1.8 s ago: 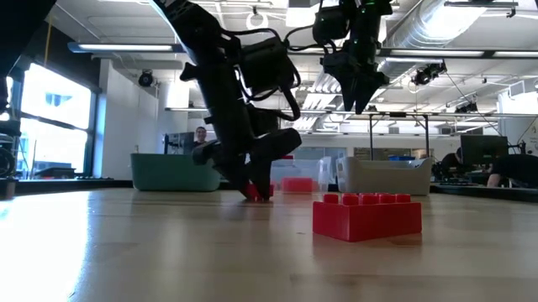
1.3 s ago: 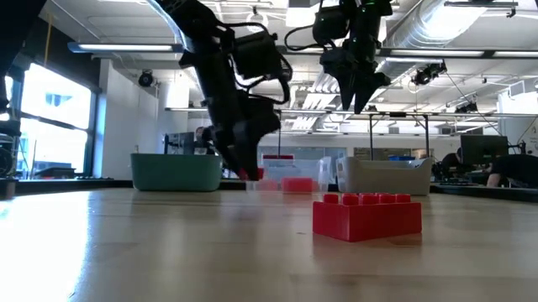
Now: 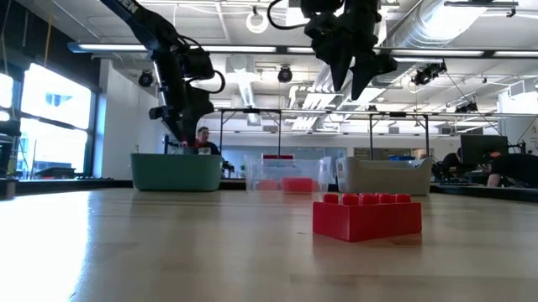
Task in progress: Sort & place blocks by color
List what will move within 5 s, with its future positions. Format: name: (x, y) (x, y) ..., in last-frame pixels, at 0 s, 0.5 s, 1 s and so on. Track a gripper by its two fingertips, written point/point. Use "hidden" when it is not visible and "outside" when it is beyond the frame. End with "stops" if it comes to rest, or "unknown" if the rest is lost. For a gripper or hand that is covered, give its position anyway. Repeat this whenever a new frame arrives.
robot's left gripper: (185, 145)/(192, 146) (183, 146)/(192, 146) (185, 148)/(196, 146) (191, 147)/(201, 144) (194, 143)/(203, 139) (192, 139)/(200, 134) (192, 139)/(200, 133) (192, 139)/(200, 133) (194, 138)/(201, 133) (196, 139)/(204, 135) (222, 136)/(231, 132)
robot's right gripper: (339, 91)/(354, 100) (370, 75)/(387, 84) (408, 47)/(430, 58) (482, 9)/(509, 22) outside outside outside outside outside outside (469, 101)/(478, 103)

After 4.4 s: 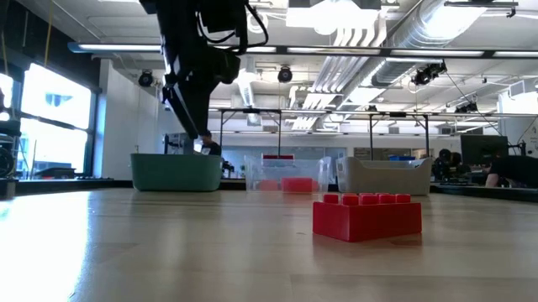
small red brick: hidden hidden hidden (310, 99) (301, 127) (302, 159) (305, 169) (309, 178) (311, 186) stops
robot's left gripper: (195, 138)/(203, 135) (217, 137)/(226, 133) (230, 135)/(239, 130) (243, 129)/(252, 124) (251, 124)/(264, 114) (257, 116)/(270, 102) (257, 106)/(272, 86) (195, 128)/(207, 120) (160, 130)/(160, 130) (158, 124)/(152, 126) (159, 124)/(152, 126)
robot's right gripper: outside (526, 118)/(536, 120) (357, 90)/(363, 92) (304, 100)/(308, 102) (295, 134)/(299, 135) (295, 152)/(305, 154) (299, 125)/(308, 130) (318, 100)/(324, 115) (330, 74)/(328, 94) (345, 43)/(330, 66) (372, 41)/(341, 65)

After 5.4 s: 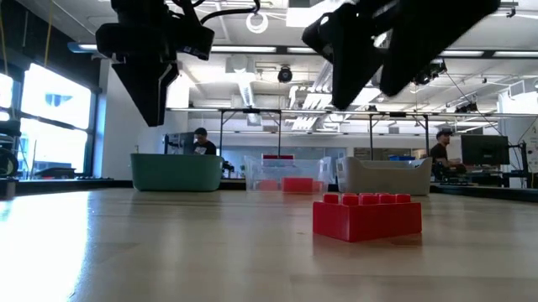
long red brick: (367, 217) (366, 217) (366, 216) (337, 191) (294, 168) (264, 156) (258, 146) (254, 129) (250, 114) (248, 108) (241, 115)
robot's left gripper: (160, 124)/(153, 126) (155, 124)/(147, 124) (156, 124)/(148, 124) (158, 124)/(151, 125) (172, 131)/(169, 134) (175, 138)/(176, 141) (193, 144)/(200, 139) (216, 133)/(230, 118) (239, 119)/(250, 102) (246, 114)/(254, 100) (247, 112)/(250, 108)
robot's right gripper: (385, 87)/(343, 101) (401, 183)/(355, 181) (408, 229)/(373, 222) (388, 214)/(371, 213) (303, 166)/(300, 167) (276, 169)/(274, 167) (267, 153)/(266, 152) (257, 135)/(256, 133) (254, 119)/(254, 117) stops

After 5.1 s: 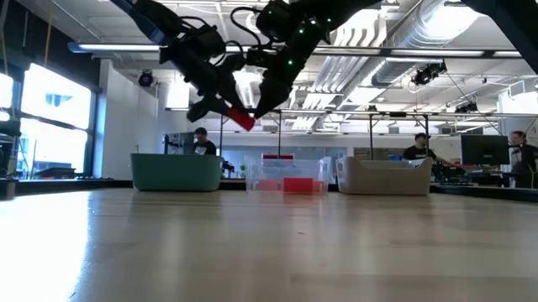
long red brick: (240, 117) (207, 138) (198, 147) hidden hidden hidden hidden hidden hidden hidden hidden
robot's left gripper: (243, 117)/(246, 113) (209, 136)/(213, 134) (196, 140)/(204, 139) (206, 129)/(217, 123) (218, 67)/(225, 55) (185, 46)/(185, 25) (148, 39)/(139, 16) (125, 45)/(111, 22) (132, 77)/(119, 58) (132, 81)/(119, 63) (132, 81)/(119, 63)
robot's right gripper: (255, 118)/(257, 113) (259, 120)/(261, 115) (257, 119)/(259, 113) (247, 114)/(252, 112) (232, 97)/(240, 108) (219, 29)/(229, 53) outside/(248, 14) outside/(306, 20) (361, 8)/(361, 35) (395, 42)/(393, 64) (409, 76)/(406, 96)

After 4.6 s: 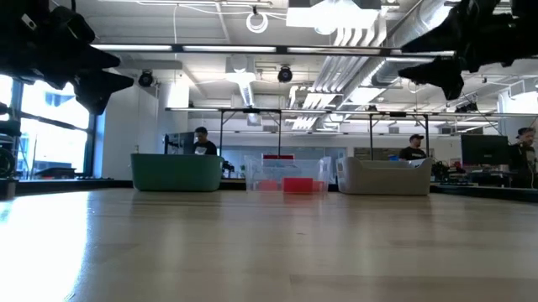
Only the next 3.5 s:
robot's right gripper: (399, 49)/(397, 71) (410, 84)/(407, 102) (411, 89)/(407, 105) stops

